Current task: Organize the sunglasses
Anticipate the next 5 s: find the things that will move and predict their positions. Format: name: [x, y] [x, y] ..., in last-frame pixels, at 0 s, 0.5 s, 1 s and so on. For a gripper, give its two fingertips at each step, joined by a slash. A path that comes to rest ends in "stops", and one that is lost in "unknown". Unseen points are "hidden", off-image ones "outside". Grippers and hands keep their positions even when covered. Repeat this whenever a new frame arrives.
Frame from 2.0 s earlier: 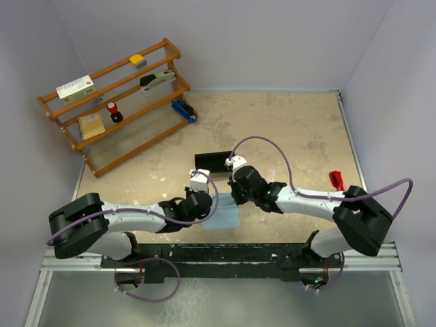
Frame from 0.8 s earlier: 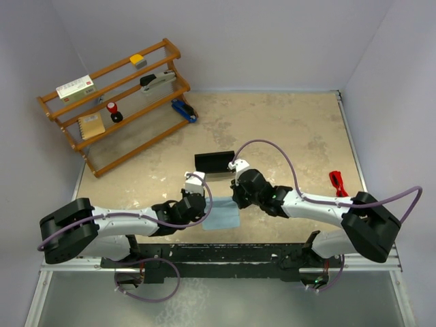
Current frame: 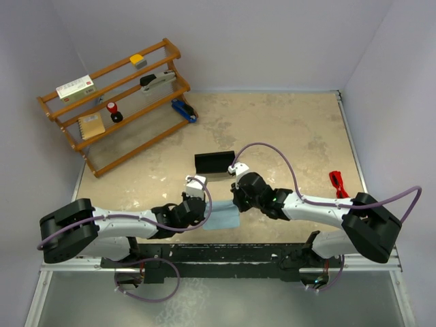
robot's left gripper: [205, 204]/[206, 204] [206, 206]/[207, 206] [208, 207]/[209, 208] [205, 209]/[206, 209] [206, 210]/[207, 211] [207, 211]/[208, 212] [207, 212]/[208, 212] [207, 213]/[209, 213] [206, 215]/[208, 215] stops
robot's right gripper: [233, 201]/[233, 201] [233, 202]/[233, 202] [233, 204]/[233, 204] [233, 208]/[233, 208] [234, 210]/[234, 210] [234, 210]/[234, 210] [234, 213]/[235, 212] [233, 214]/[234, 213] [232, 215]/[233, 214] stops

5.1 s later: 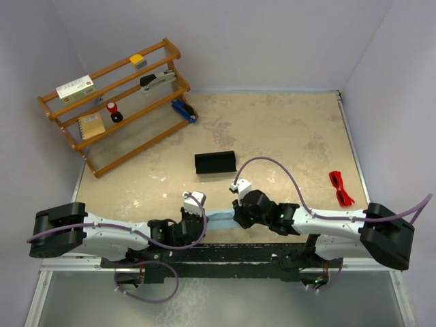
robot's right gripper: [233, 218]/[235, 217] [233, 219]/[234, 218] [235, 221]/[236, 220] [236, 222]/[237, 221] [237, 222]/[238, 222] [236, 219]/[236, 219] [235, 220]/[235, 220] [233, 224]/[233, 224] stops

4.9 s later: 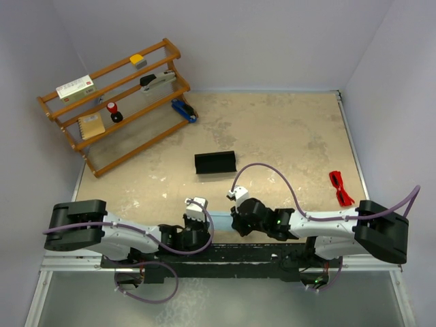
robot's left gripper: [209, 223]/[209, 223] [203, 223]/[203, 223] [201, 223]/[202, 223] [201, 217]/[205, 218] [198, 219]/[204, 220] [200, 223]/[206, 224] stops
robot's right gripper: [232, 226]/[232, 226] [233, 228]/[233, 228] [236, 230]/[236, 230] [238, 225]/[238, 224] stops

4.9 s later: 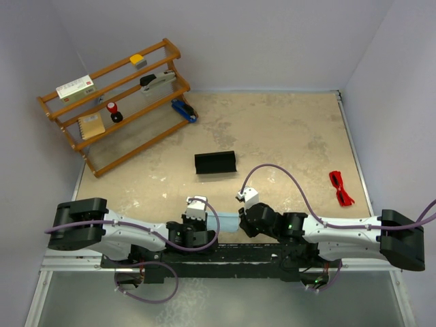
robot's left gripper: [200, 223]/[205, 224] [202, 224]/[205, 224] [203, 224]/[204, 224] [208, 226]/[209, 226] [207, 228]/[208, 228] [208, 228]/[209, 229] [208, 229]/[209, 229] [208, 230]/[209, 230] [208, 230]/[209, 230] [208, 229]/[209, 229] [210, 223]/[211, 223]

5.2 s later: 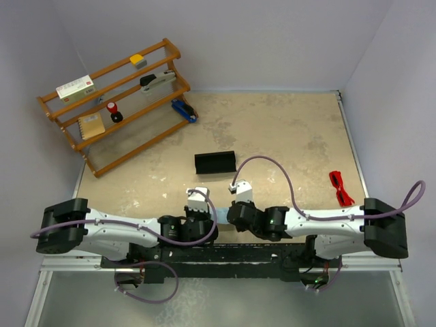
light blue cleaning cloth: [221, 215] [221, 195] [220, 177] [219, 164] [218, 158] [217, 156] [217, 155] [217, 158] stops
robot's left gripper: [209, 215]/[210, 215] [207, 192]/[207, 192] [205, 174]/[206, 174] [203, 163]/[204, 163] [204, 158]/[204, 158] [202, 154]/[203, 154] [202, 154]/[203, 154] [202, 159]/[203, 159] stops
robot's right gripper: [236, 217]/[236, 217] [234, 195]/[234, 195] [229, 178]/[229, 178] [229, 163]/[229, 163] [226, 155]/[226, 155] [226, 154]/[226, 154] [226, 154]/[226, 154] [227, 159]/[227, 159] stops

